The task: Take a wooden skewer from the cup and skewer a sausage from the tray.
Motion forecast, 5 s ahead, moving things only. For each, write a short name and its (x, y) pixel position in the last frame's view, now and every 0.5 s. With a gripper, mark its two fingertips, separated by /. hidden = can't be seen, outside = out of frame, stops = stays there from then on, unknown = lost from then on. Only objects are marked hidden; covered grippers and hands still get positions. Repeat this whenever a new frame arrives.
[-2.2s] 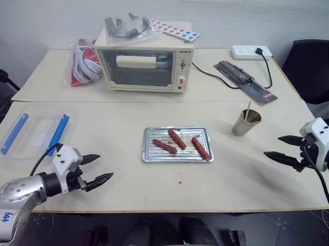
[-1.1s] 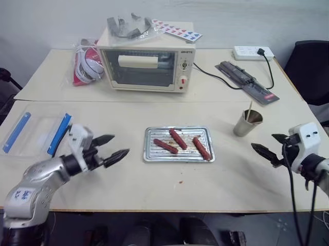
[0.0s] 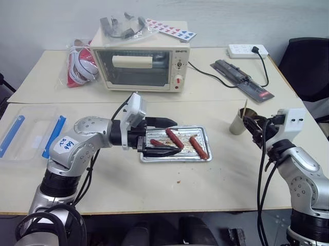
wooden skewer: (248, 121) (249, 120) (244, 113) (216, 101) (192, 102) (181, 114) (180, 112) (180, 108) (181, 107) (173, 108) (161, 109)
left gripper: (178, 124)/(182, 150) (177, 123)/(181, 149) (176, 122)/(181, 148) (166, 117)/(175, 141) (161, 114)/(172, 135) (171, 108)/(180, 126) (175, 105)/(183, 121) (175, 105)/(181, 118) (177, 105)/(181, 112) (170, 106)/(172, 112) (157, 109)/(159, 113)
right gripper: (250, 117)/(243, 117) (257, 113)/(254, 115) (263, 101)/(262, 105) (235, 85)/(234, 88) (211, 84)/(210, 87) (201, 97)/(200, 100) (201, 95)/(200, 98) (203, 91)/(201, 94) (203, 91)/(201, 93) (206, 99)/(204, 101) (211, 112)/(209, 114)

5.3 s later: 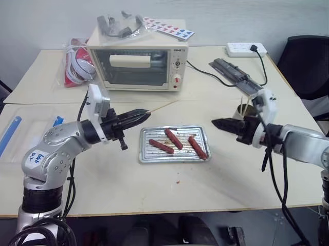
wooden skewer: (153, 110) (148, 130) (148, 128) (152, 125) (150, 122) (151, 119) (161, 133) (171, 148) (174, 152) (174, 154) (174, 154)
red sausage: (199, 148) (199, 148) (198, 148) (195, 149) (194, 149) (194, 147) (202, 149) (209, 151) (211, 158) (210, 159) (208, 160)
left gripper: (149, 110)/(151, 114) (144, 130)/(145, 134) (144, 128)/(146, 132) (147, 125)/(149, 129) (146, 122)/(148, 126) (146, 119)/(148, 122) (151, 132)/(152, 136) (155, 145)/(156, 149) (157, 148)/(158, 153) (157, 150)/(157, 155) (157, 150)/(157, 155)
right gripper: (213, 120)/(211, 122) (207, 143)/(197, 151) (203, 147)/(194, 153) (199, 149)/(193, 155) (199, 149)/(194, 154) (199, 147)/(194, 152) (208, 148)/(205, 155) (217, 148)/(215, 158) (220, 155)/(219, 165) (218, 155)/(217, 165) (216, 156)/(215, 166)

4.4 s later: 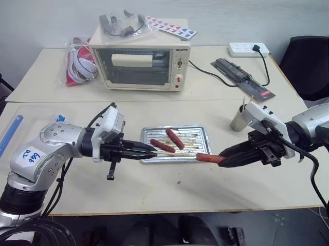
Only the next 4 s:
wooden skewer: (174, 154) (174, 154) (173, 155) (175, 156) (178, 156) (184, 155) (180, 152) (135, 120) (32, 123)
red sausage: (211, 158) (208, 161) (209, 157) (204, 158) (199, 158) (196, 157) (193, 153) (148, 113) (41, 114)
left gripper: (157, 150)/(157, 155) (157, 150)/(157, 155) (156, 151)/(156, 156) (159, 151)/(159, 156) (162, 151)/(162, 156) (168, 150)/(168, 155) (164, 150)/(165, 155) (122, 126)/(124, 130) (24, 132)/(26, 136)
right gripper: (219, 155)/(218, 165) (216, 156)/(214, 167) (217, 154)/(215, 164) (212, 154)/(211, 164) (207, 154)/(206, 164) (205, 153)/(203, 163) (197, 142)/(200, 157) (182, 102)/(179, 123) (173, 94)/(170, 118)

